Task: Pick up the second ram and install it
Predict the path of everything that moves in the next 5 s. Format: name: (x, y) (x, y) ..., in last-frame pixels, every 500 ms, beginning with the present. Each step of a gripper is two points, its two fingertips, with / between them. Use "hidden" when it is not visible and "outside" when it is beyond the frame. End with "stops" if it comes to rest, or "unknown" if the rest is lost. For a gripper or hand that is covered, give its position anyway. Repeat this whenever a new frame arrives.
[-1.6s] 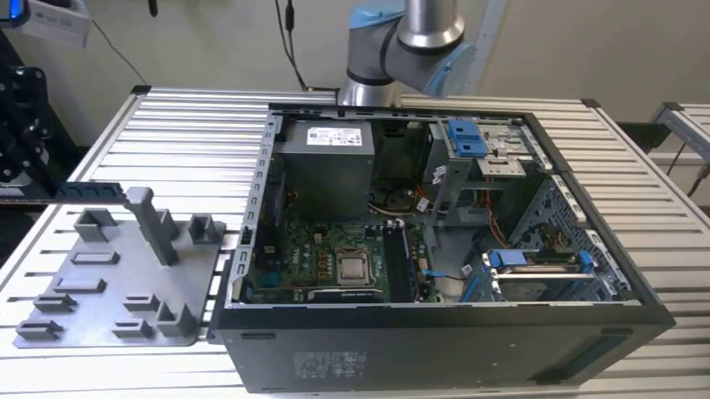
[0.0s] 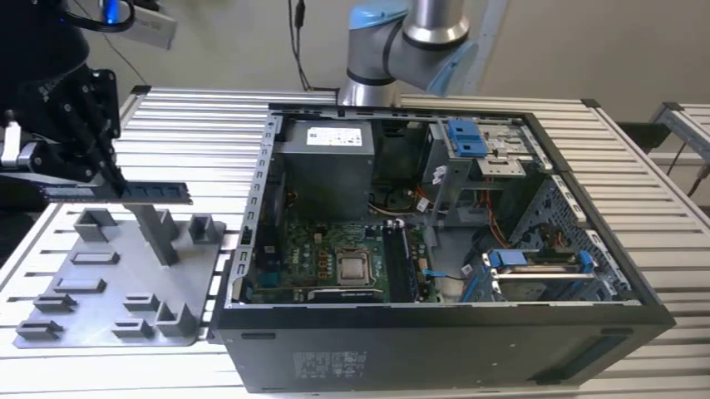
RAM stick: (117, 193) (137, 193) (156, 193) (177, 193) (197, 193) (217, 193) (237, 193) (260, 193) (281, 193) (301, 193) (318, 192)
gripper: (114, 196)/(112, 200) (134, 196)/(133, 199) (155, 195)/(154, 199) (175, 195)/(174, 198) (196, 195)/(195, 198) (217, 194)/(216, 197) (239, 194)/(238, 197) (259, 193)/(259, 196) (280, 193)/(280, 196) (300, 192)/(300, 196) (320, 192)/(320, 195)

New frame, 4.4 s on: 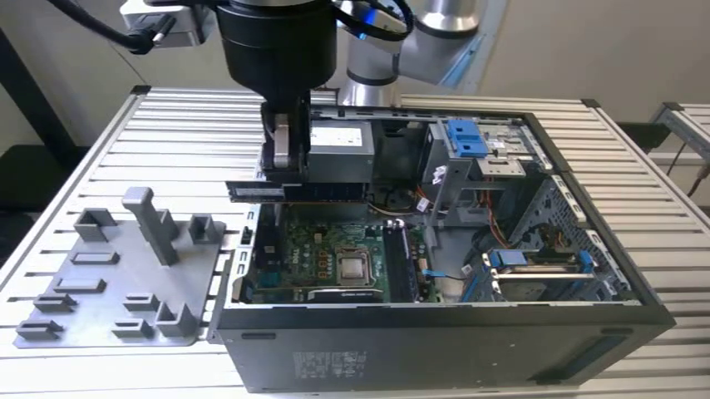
RAM stick: (297, 193) (315, 192) (333, 192) (356, 192) (372, 192) (387, 192) (401, 192) (414, 192) (428, 192) (429, 187) (428, 182)
gripper: (296, 192)/(296, 196) (316, 192)/(316, 195) (335, 192)/(335, 195) (354, 191)/(354, 194) (372, 191)/(372, 194) (389, 190)/(390, 193) (408, 190)/(408, 193) (426, 190)/(427, 193) (430, 190)/(431, 193) (430, 188)/(430, 191) (427, 181)/(428, 184)

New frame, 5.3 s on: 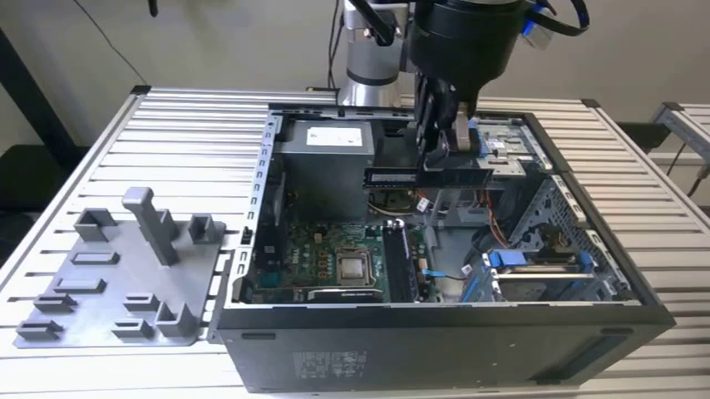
RAM stick: (427, 178) (426, 171) (424, 163) (422, 154) (422, 149) (423, 146) (421, 143) (420, 141) (419, 136) stops
gripper: (426, 177)/(427, 179) (423, 168)/(424, 171) (421, 160)/(422, 163) (419, 153)/(420, 155) (419, 146)/(420, 149) (419, 143)/(420, 145) (419, 141)/(419, 143) (418, 139)/(419, 141) (416, 132)/(416, 134) stops

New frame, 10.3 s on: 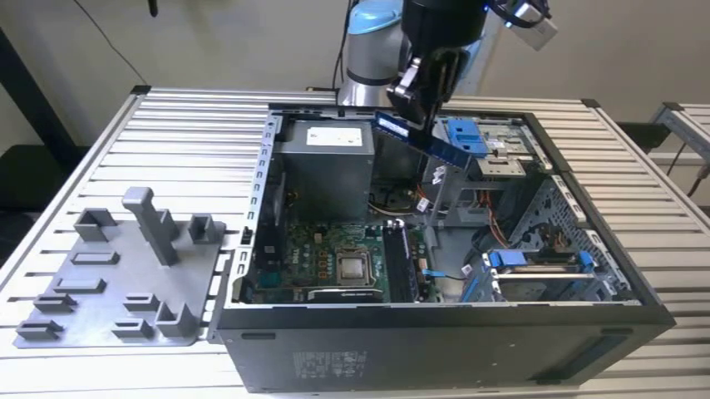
RAM stick: (420, 140) (420, 141) (419, 143) (418, 144) (417, 146) (417, 147) (416, 149) (416, 150) stops
gripper: (420, 138)/(418, 139) (419, 139)/(417, 141) (417, 140)/(414, 142) (417, 141)/(414, 142) (416, 142)/(414, 143) (417, 144)/(414, 145) (417, 145)/(414, 146) (417, 147)/(414, 148) stops

